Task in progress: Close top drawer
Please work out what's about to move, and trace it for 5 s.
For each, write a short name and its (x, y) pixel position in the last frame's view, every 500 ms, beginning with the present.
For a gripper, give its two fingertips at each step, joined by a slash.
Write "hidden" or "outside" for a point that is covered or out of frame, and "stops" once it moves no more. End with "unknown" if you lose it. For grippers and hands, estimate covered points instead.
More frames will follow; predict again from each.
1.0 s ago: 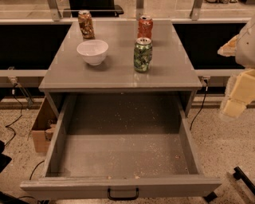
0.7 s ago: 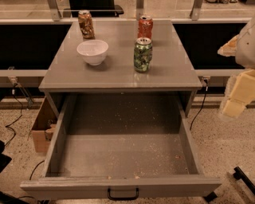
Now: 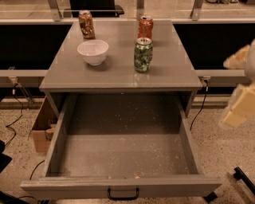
gray drawer with black handle: (122, 146) (122, 146) (122, 146) (122, 146) (122, 146) (122, 144) (122, 136) (122, 128) (122, 118) (122, 117) (122, 111)
robot gripper with yellow fingers: (224, 65)/(223, 125) (227, 121)/(224, 145) (227, 168)/(227, 177) (223, 197)/(226, 201) (218, 202)/(222, 202) (204, 193)/(204, 199) (193, 182)/(193, 187) (185, 169)/(184, 173) (179, 154)/(179, 158) (178, 154)/(178, 158) (175, 146)/(174, 149)

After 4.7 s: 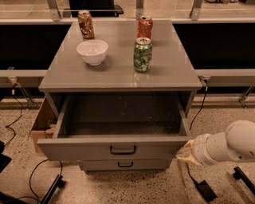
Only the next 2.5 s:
gray drawer with black handle: (122, 117) (122, 107) (122, 99) (122, 94) stops
robot gripper with yellow fingers: (177, 153)/(177, 157) (173, 142)/(173, 145) (171, 128)/(171, 131) (170, 117)/(171, 120) (169, 124)/(170, 127) (175, 121)/(176, 124)

